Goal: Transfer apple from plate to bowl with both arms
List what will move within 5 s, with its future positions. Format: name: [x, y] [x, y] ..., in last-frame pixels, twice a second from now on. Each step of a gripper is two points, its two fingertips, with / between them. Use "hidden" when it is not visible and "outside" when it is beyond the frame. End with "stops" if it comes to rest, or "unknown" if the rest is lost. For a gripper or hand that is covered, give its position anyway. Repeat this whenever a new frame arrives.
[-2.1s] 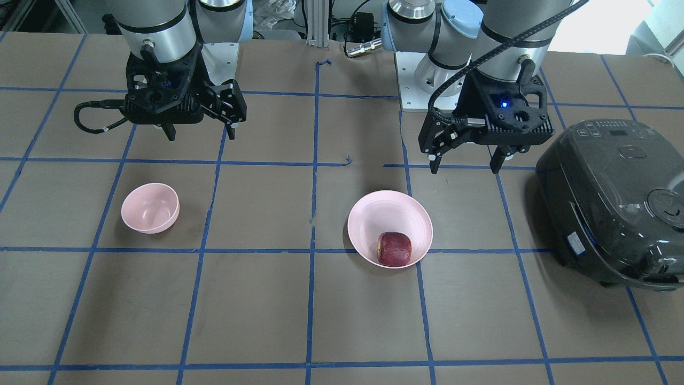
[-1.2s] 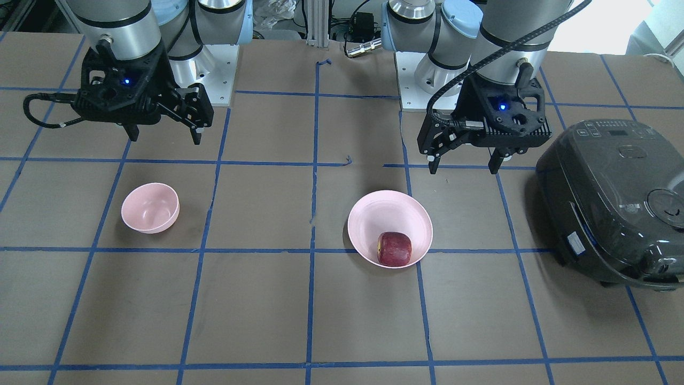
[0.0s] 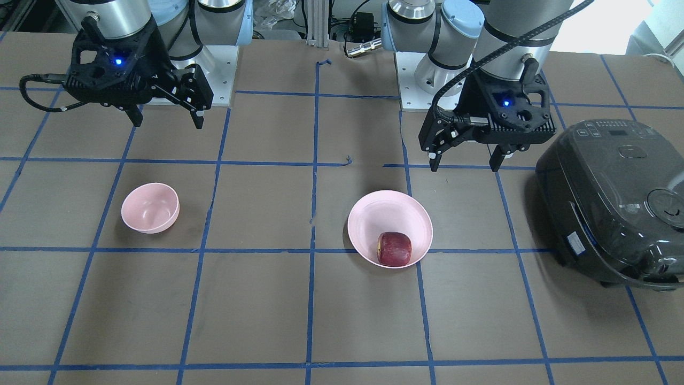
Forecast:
red apple: [394, 249] [394, 249] [394, 249] [394, 249] [394, 249] [394, 249] [394, 249] [396, 246] [402, 238] [407, 231] [411, 227]
small pink bowl: [150, 207] [150, 207] [150, 207] [150, 207] [150, 207] [150, 207] [150, 207] [151, 208] [153, 209] [156, 211] [191, 209]
robot's left gripper: [488, 166]/[433, 167] [485, 164]/[431, 165] [479, 173]/[427, 173] [442, 221]/[397, 223] [425, 240]/[384, 242] [419, 245]/[381, 247] [415, 252]/[378, 254] [407, 252]/[379, 253] [414, 245]/[384, 247] [422, 232]/[390, 234] [432, 226]/[399, 227]
robot's right gripper: [199, 126]/[143, 124] [199, 119]/[143, 117] [198, 119]/[143, 117] [192, 121]/[135, 118] [147, 138]/[88, 132] [90, 176]/[37, 175] [123, 201]/[80, 204] [144, 213]/[107, 215] [137, 214]/[123, 215] [135, 214]/[132, 214] [200, 211]/[198, 211]

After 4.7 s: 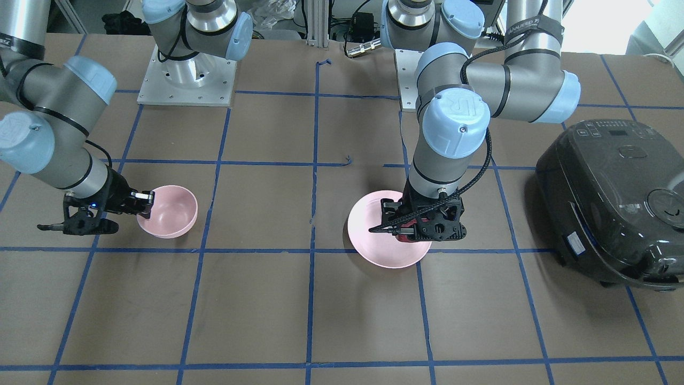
red apple: [409, 228] [411, 226] [414, 224] [391, 215] [345, 198] [308, 194] [278, 198] [259, 201] stops
small pink bowl: [168, 211] [205, 208] [242, 205] [260, 203] stops
robot's left gripper: [427, 229]/[394, 230] [434, 225]/[400, 226] [434, 225]/[401, 226] [424, 221]/[390, 222] [373, 202]/[339, 203] [300, 187]/[267, 188] [276, 200]/[245, 203] [274, 205]/[244, 208] [277, 202]/[240, 205] [286, 197]/[245, 200] [357, 184]/[311, 184]
robot's right gripper: [151, 214]/[148, 214] [224, 207]/[221, 208] [238, 204]/[237, 204] [239, 204]/[217, 204] [194, 205]/[150, 203] [135, 181]/[86, 174] [108, 183]/[61, 172] [107, 184]/[61, 173] [106, 184]/[60, 173] [104, 183]/[57, 172] [115, 174]/[65, 165]

